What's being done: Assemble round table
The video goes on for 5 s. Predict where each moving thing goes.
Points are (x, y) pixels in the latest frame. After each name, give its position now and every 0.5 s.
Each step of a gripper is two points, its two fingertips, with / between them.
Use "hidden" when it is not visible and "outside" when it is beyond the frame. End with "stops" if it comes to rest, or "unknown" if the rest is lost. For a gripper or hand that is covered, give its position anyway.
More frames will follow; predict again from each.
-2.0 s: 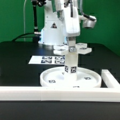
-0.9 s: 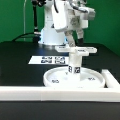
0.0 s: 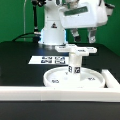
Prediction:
white cross-shaped table base: (76, 50) (76, 50) (76, 50) (76, 50) (76, 50) (76, 50) (76, 50) (76, 50) (76, 49) (73, 50) (71, 50)
white cylindrical table leg: (75, 65) (75, 65) (75, 65) (75, 65) (75, 65) (75, 65) (75, 65) (75, 65) (74, 65) (72, 65) (70, 65)
white round tabletop: (74, 79) (74, 79) (74, 79) (74, 79) (74, 79) (74, 79) (74, 79) (74, 79) (74, 79) (71, 79) (69, 79)
gripper: (79, 42)/(90, 43) (75, 43)/(93, 42) (74, 43)/(95, 41) (72, 44)/(91, 41) (73, 46)/(86, 42) (72, 47)/(83, 43) (71, 50)/(82, 46) (69, 52)/(81, 48) (71, 51)/(79, 48) (66, 51)/(77, 49) (63, 51)/(77, 50)

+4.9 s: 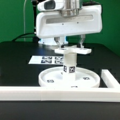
white cross-shaped table base: (71, 50) (71, 50) (70, 50) (72, 50) (75, 50) (76, 50) stops
white cylindrical table leg: (70, 65) (70, 65) (70, 65) (72, 65) (75, 66) stops
white round tabletop: (69, 79) (69, 79) (69, 79) (71, 79) (74, 79) stops
gripper: (63, 51)/(77, 49) (63, 51)/(77, 50) (64, 51)/(77, 51) (68, 51)/(75, 51) (76, 50)/(77, 52) (79, 50)/(74, 51) (79, 50)/(72, 51) (79, 43)/(70, 44) (77, 43)/(77, 44) (77, 42)/(88, 43) (73, 43)/(91, 42)

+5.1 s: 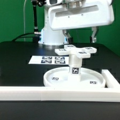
white cross-shaped table base: (76, 51) (76, 51) (76, 51) (76, 51) (76, 51) (76, 51) (76, 51) (75, 51) (70, 51) (68, 52) (69, 51)
white cylindrical table leg: (75, 66) (75, 66) (75, 66) (75, 66) (75, 66) (75, 66) (75, 66) (74, 65) (69, 65) stops
white round tabletop: (74, 79) (74, 79) (74, 79) (74, 79) (74, 79) (74, 79) (74, 79) (73, 79) (68, 79) stops
gripper: (72, 43)/(92, 42) (72, 44)/(93, 42) (71, 46)/(89, 43) (71, 47)/(84, 44) (74, 48)/(82, 44) (71, 53)/(80, 48) (73, 53)/(80, 50) (71, 53)/(78, 50) (63, 53)/(75, 51) (61, 52)/(75, 51) (62, 52)/(76, 52)

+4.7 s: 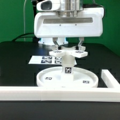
white cross-shaped table base: (68, 52) (69, 51) (69, 51) (70, 51) (73, 51) (74, 51) (76, 52) (76, 52) stops
white cylindrical table leg: (68, 65) (69, 65) (69, 66) (70, 66) (72, 66) (74, 66) (75, 66) stops
white round tabletop: (67, 79) (68, 79) (68, 79) (69, 79) (72, 79) (74, 79) (74, 79) stops
gripper: (61, 52)/(75, 52) (62, 51)/(75, 52) (64, 51)/(74, 52) (68, 51)/(73, 53) (72, 51)/(73, 53) (76, 51)/(73, 53) (81, 51)/(72, 53) (81, 51)/(71, 52) (83, 43)/(71, 45) (81, 44)/(77, 46) (79, 44)/(91, 45)

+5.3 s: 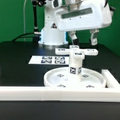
white cross-shaped table base: (76, 52) (76, 52) (76, 52) (76, 52) (76, 52) (76, 52) (75, 52) (75, 52) (71, 52) (69, 52) (70, 52)
white cylindrical table leg: (75, 66) (75, 66) (75, 66) (75, 66) (75, 66) (75, 66) (74, 66) (74, 66) (70, 66) (69, 66) (69, 66)
white round tabletop: (75, 79) (75, 79) (75, 79) (75, 79) (75, 79) (74, 79) (74, 79) (73, 79) (70, 79) (68, 79) (68, 80)
gripper: (77, 45)/(92, 45) (73, 44)/(95, 44) (72, 45)/(92, 43) (70, 48)/(84, 44) (66, 51)/(81, 47) (68, 51)/(83, 47) (68, 53)/(82, 49) (69, 52)/(79, 50) (66, 52)/(77, 50) (62, 52)/(76, 51) (63, 51)/(76, 51)

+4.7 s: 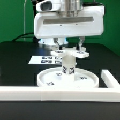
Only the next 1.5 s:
gripper: (62, 52)/(76, 51) (63, 51)/(76, 51) (66, 50)/(77, 52) (63, 44)/(78, 46)

